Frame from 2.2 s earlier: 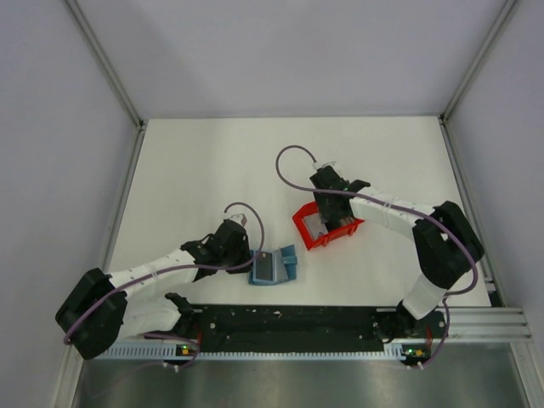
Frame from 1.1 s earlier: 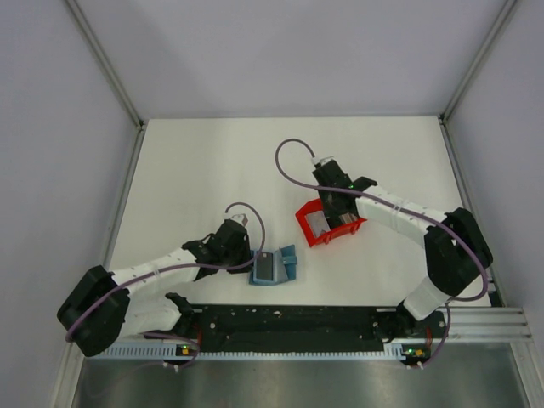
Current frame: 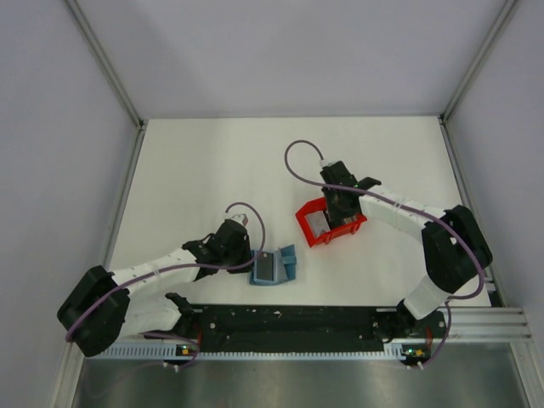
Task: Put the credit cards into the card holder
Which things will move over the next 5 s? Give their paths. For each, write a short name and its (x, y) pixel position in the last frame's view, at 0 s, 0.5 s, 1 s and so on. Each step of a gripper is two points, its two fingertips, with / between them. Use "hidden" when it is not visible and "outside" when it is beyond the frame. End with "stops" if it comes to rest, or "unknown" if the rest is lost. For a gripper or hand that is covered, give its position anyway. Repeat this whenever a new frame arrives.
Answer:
red card bin: (331, 221) (321, 223) (315, 225) (311, 226) (309, 226) (309, 226) (307, 227) (304, 228) (302, 230) stops
black credit card: (333, 220) (323, 222) (317, 224) (314, 225) (312, 226) (311, 226) (310, 227) (308, 228) (306, 230) (303, 231) (301, 231)
robot's right gripper: (333, 217)/(339, 215) (328, 218)/(329, 218) (317, 222)/(319, 222) (308, 226)/(311, 225) (302, 226)/(305, 226) (304, 226)/(305, 226) (299, 227)/(302, 227) (297, 229)/(299, 228) (295, 230)/(296, 230) (293, 230)/(295, 230) (291, 231)/(292, 231)

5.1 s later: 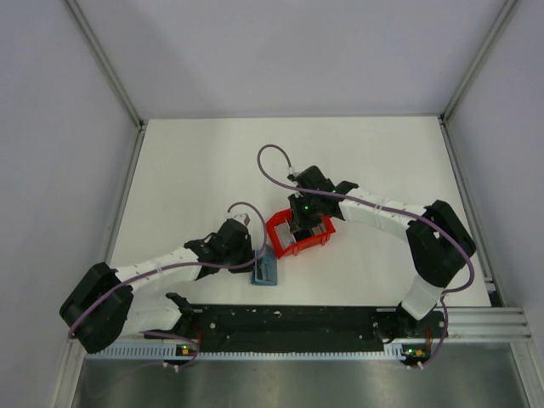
red card bin: (300, 232) (300, 232) (295, 232) (292, 232) (292, 232) (291, 233) (291, 233) stops

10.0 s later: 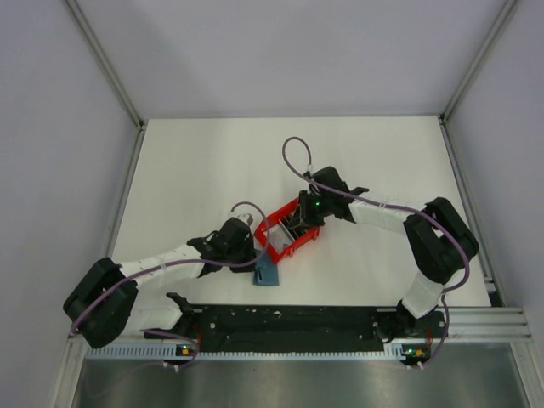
red card bin: (288, 229) (292, 232) (293, 233) (293, 233) (291, 234) (291, 233) (291, 233) (299, 232) (314, 228) (329, 224) (336, 223)
black credit card: (292, 227) (294, 229) (294, 229) (295, 229) (292, 228) (289, 229) (279, 233) (278, 233) (287, 231) (294, 230) (287, 240)
robot's left gripper: (259, 268)/(259, 268) (260, 268)/(260, 268) (262, 268)/(262, 268) (262, 268)/(262, 268) (261, 267)/(261, 267) (254, 268)/(254, 268) (245, 268)/(245, 268) (233, 270)/(233, 270) (232, 270)/(232, 270) (243, 269)/(243, 269) (245, 269)/(245, 269)
robot's right gripper: (288, 228)/(290, 228) (289, 229)/(292, 229) (292, 232)/(295, 231) (296, 229)/(296, 229) (299, 216)/(299, 216) (291, 226)/(291, 226) (284, 232)/(284, 232) (265, 231)/(265, 231) (266, 231)/(266, 231) (299, 229)/(299, 229) (285, 243)/(285, 243)

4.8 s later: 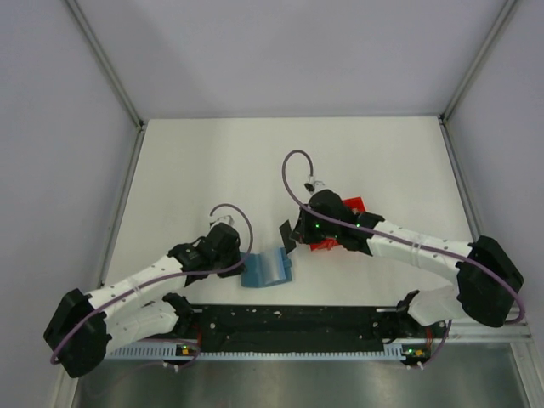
black credit card: (287, 236) (286, 247) (289, 250) (288, 253) (289, 254) (289, 254) (286, 258) (273, 256) (278, 253) (268, 253) (254, 254)
robot's right gripper: (291, 236)/(291, 236) (290, 248)/(290, 248) (292, 250)/(292, 250) (290, 256)/(290, 256) (293, 251)/(293, 251) (293, 253)/(293, 253) (288, 259)/(288, 259) (266, 258)/(266, 258) (281, 254)/(281, 254) (269, 255)/(269, 255) (256, 254)/(256, 254)

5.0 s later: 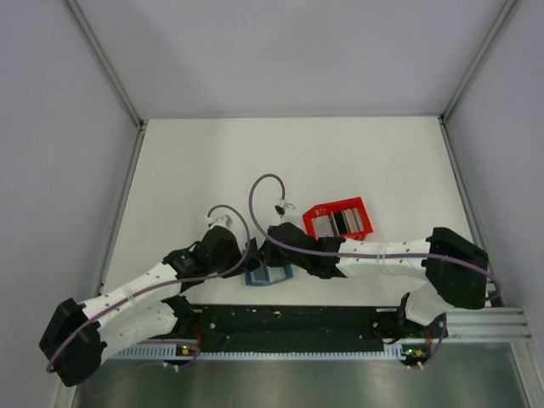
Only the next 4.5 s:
black credit card: (252, 254) (254, 254) (257, 254) (258, 250) (264, 258) (273, 264) (273, 266) (272, 264) (267, 265) (266, 266)
robot's right gripper: (256, 255)/(256, 255) (258, 254)/(258, 254) (261, 254)/(261, 254) (262, 253)/(262, 253) (269, 254)/(269, 254) (281, 265)/(281, 265) (274, 266)/(274, 266) (278, 263)/(278, 263) (270, 267)/(270, 267) (271, 264)/(280, 265)

